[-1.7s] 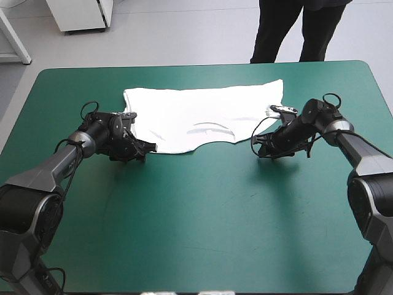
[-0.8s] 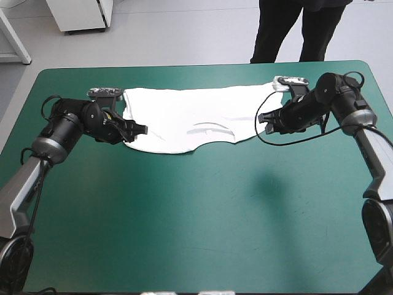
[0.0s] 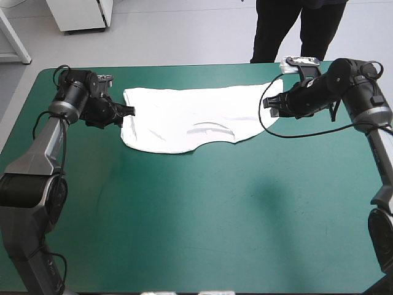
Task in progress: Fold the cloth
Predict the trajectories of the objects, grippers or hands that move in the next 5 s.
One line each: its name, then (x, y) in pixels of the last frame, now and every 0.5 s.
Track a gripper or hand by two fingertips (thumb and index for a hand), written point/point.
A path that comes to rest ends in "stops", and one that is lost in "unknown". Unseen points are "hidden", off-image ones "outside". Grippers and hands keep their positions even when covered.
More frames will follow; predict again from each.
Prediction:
white t-shirt: (198, 117) (198, 117) (198, 117) (198, 117) (198, 117) (198, 117) (197, 116) (202, 106) (208, 93) (194, 95) (178, 101)
left gripper: (101, 128)/(120, 127) (118, 134)/(128, 134) (130, 138)/(133, 138) (130, 138)/(133, 138) (130, 138)/(133, 138) (130, 138)/(133, 138) (128, 136)/(131, 136) (114, 95)/(118, 94) (97, 46)/(100, 45) outside outside
right gripper: (272, 116)/(290, 117) (272, 117)/(291, 118) (272, 120)/(291, 121) (270, 121)/(288, 121) (265, 118)/(281, 118) (263, 121)/(269, 122) (262, 117)/(266, 117) (277, 89)/(281, 89) (295, 57)/(299, 57) outside outside

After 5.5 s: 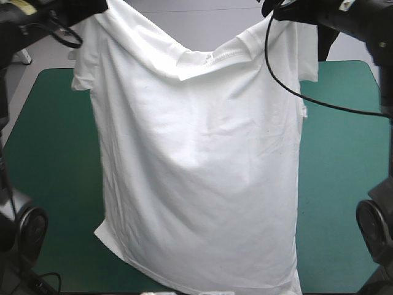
white t-shirt: (200, 154) (206, 159) (206, 166) stops
left gripper: (91, 10)/(95, 10) (137, 66)/(140, 65) (144, 86)/(151, 84) (116, 73)/(133, 70) (76, 107)/(96, 107) (73, 169)/(93, 169) (80, 215)/(98, 216) (93, 216)/(103, 217) (104, 217)/(107, 218) stops
right gripper: (286, 17)/(290, 17) (265, 60)/(268, 61) (263, 89)/(271, 90) (273, 89)/(291, 90) (302, 137)/(323, 139) (312, 171)/(335, 174) (317, 191)/(342, 196) (318, 192)/(342, 197) (317, 196)/(341, 201) (306, 217)/(328, 222) (295, 238)/(316, 242)
hand on the left: outside outside outside (278, 20)/(283, 28) (339, 35)/(333, 38) outside outside outside outside outside outside

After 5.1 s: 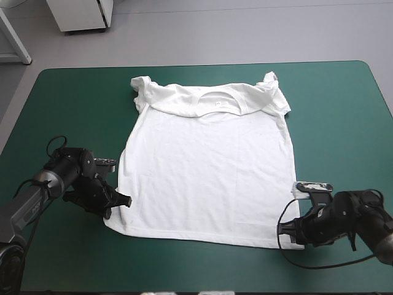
white t-shirt: (206, 167) (206, 167) (208, 146) (211, 110) (214, 105) (209, 123) (201, 78) (200, 27) (209, 62) (210, 83) (210, 101)
left gripper: (104, 217)/(107, 218) (102, 215)/(106, 215) (99, 168)/(103, 167) (85, 74)/(89, 75) outside outside outside outside (130, 30)/(133, 30) (132, 63)/(135, 63) (129, 101)/(132, 101)
right gripper: (294, 242)/(314, 245) (294, 241)/(304, 242) (309, 185)/(313, 186) (341, 79)/(344, 80) outside outside outside outside (290, 47)/(294, 47) (288, 94)/(292, 94) (292, 136)/(296, 136)

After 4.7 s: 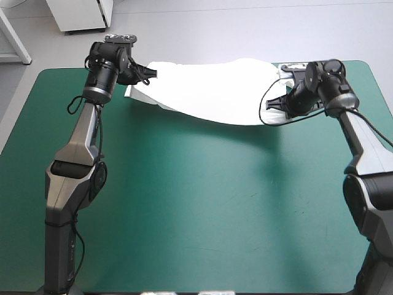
white t-shirt: (210, 91) (210, 110) (210, 129) (211, 151) (211, 164) (211, 167) stops
left gripper: (133, 80)/(136, 80) (126, 119)/(129, 119) (119, 158)/(122, 159) (110, 207)/(113, 208) (105, 232)/(108, 233) (68, 192)/(93, 190) (85, 134)/(108, 133) (95, 127)/(115, 127) (111, 135)/(127, 135) (126, 142)/(139, 143) (131, 144)/(135, 144)
right gripper: (287, 117)/(290, 117) (296, 152)/(300, 152) (305, 187)/(309, 187) (313, 222)/(316, 223) (317, 246)/(321, 247) (328, 200)/(352, 203) (318, 148)/(341, 150) (310, 138)/(331, 140) (306, 131)/(327, 133) (303, 125)/(323, 127) (298, 129)/(317, 131)

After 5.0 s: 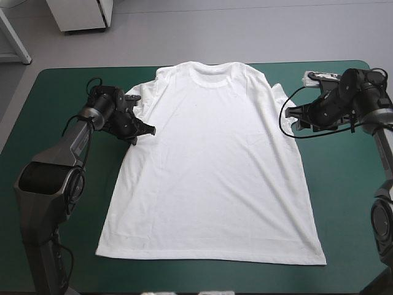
white t-shirt: (211, 167) (211, 167) (211, 163) (211, 158) (211, 111) (211, 93) (209, 61) (214, 93) (211, 112) (211, 141) (210, 156)
left gripper: (131, 144)/(135, 144) (131, 144)/(135, 144) (131, 134)/(135, 134) (130, 119)/(134, 119) (106, 70)/(110, 70) (98, 39)/(102, 39) (111, 18)/(114, 18) (126, 76)/(130, 76) (124, 123)/(128, 123) (121, 176)/(125, 176) (118, 201)/(122, 201)
right gripper: (297, 129)/(316, 131) (284, 134)/(302, 135) (285, 129)/(297, 129) (289, 119)/(294, 119) (310, 65)/(314, 65) (317, 39)/(321, 39) (309, 29)/(313, 29) (293, 88)/(296, 88) (289, 139)/(292, 139) (293, 186)/(297, 186) (295, 204)/(299, 204)

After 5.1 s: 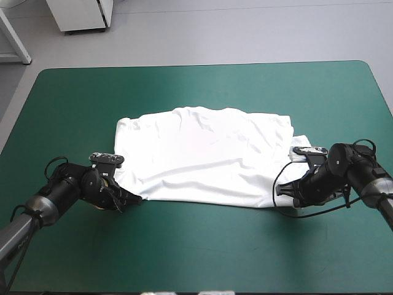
white t-shirt: (210, 158) (210, 159) (210, 159) (210, 159) (210, 159) (210, 158) (218, 159) stops
left gripper: (118, 204)/(122, 204) (100, 189)/(118, 188) (87, 159)/(107, 158) (96, 160)/(117, 161) (108, 165)/(123, 165) (116, 160)/(121, 161) (147, 158)/(150, 159) (149, 152)/(157, 154) (141, 145)/(156, 148) (138, 142)/(155, 145) (137, 141)/(153, 144)
right gripper: (295, 206)/(299, 206) (296, 186)/(319, 187) (311, 149)/(335, 151) (313, 149)/(338, 151) (315, 149)/(340, 151) (316, 149)/(341, 151) (317, 149)/(342, 151) (319, 147)/(342, 149) (320, 145)/(342, 148) (316, 149)/(336, 151) (309, 155)/(326, 156)

